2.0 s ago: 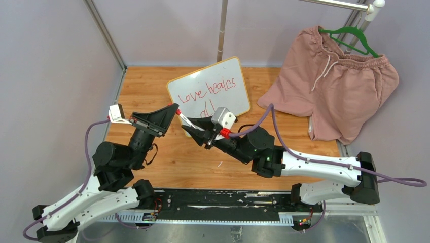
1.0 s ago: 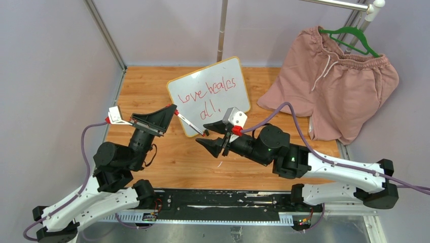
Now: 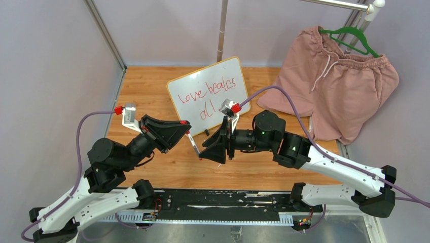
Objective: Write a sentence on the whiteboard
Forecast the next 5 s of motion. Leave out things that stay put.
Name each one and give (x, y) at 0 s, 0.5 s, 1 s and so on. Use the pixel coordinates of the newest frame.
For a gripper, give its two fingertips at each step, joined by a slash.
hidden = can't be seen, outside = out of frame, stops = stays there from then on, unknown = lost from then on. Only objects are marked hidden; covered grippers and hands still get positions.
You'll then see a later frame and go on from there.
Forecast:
white marker with red cap: (191, 140) (191, 141) (193, 141) (194, 142) (194, 141) (195, 139) (195, 141) (196, 142) (196, 142) (198, 143) (212, 142)
robot's left gripper: (190, 123)/(191, 124) (189, 123)/(190, 124) (190, 124)/(191, 125) (194, 126)/(195, 127) (183, 126)/(186, 128) (190, 129)/(194, 135) (189, 127)/(192, 134) (190, 126)/(192, 131) (194, 129)/(194, 129) (196, 130)/(196, 130) (190, 129)/(200, 134)
robot's right gripper: (199, 154)/(202, 145) (191, 148)/(192, 145) (191, 149)/(192, 148) (194, 149)/(195, 148) (193, 151)/(193, 150) (194, 149)/(194, 148) (195, 149)/(195, 148) (195, 150)/(196, 149) (195, 152)/(196, 150) (193, 148)/(195, 143) (209, 145)/(209, 145)

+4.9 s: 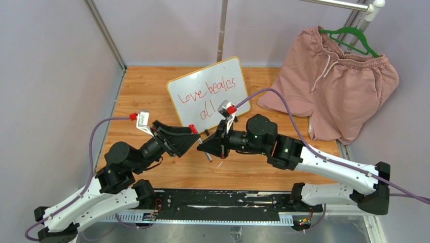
white marker with red cap: (201, 143) (241, 138) (259, 140) (264, 141) (259, 145) stops
robot's left gripper: (194, 128)/(200, 133) (173, 129)/(190, 133) (170, 127)/(191, 132) (162, 126)/(184, 132) (152, 125)/(174, 130) (150, 125)/(172, 130) (151, 125)/(173, 130) stops
robot's right gripper: (198, 145)/(198, 145) (239, 139)/(239, 139) (262, 140)/(262, 140) (269, 140)/(269, 140) (260, 149)/(260, 149) (258, 150)/(258, 150) (257, 149)/(258, 149) (256, 149)/(259, 149) (256, 149)/(259, 149) (258, 150)/(263, 149) (258, 144)/(266, 144)

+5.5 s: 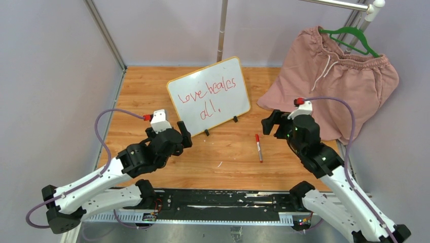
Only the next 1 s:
robot's left gripper: (168, 137)/(189, 133) (164, 105)/(189, 106) (122, 87)/(149, 90)
robot's right gripper: (263, 120)/(281, 121) (274, 83)/(301, 83) (312, 95)/(341, 96)

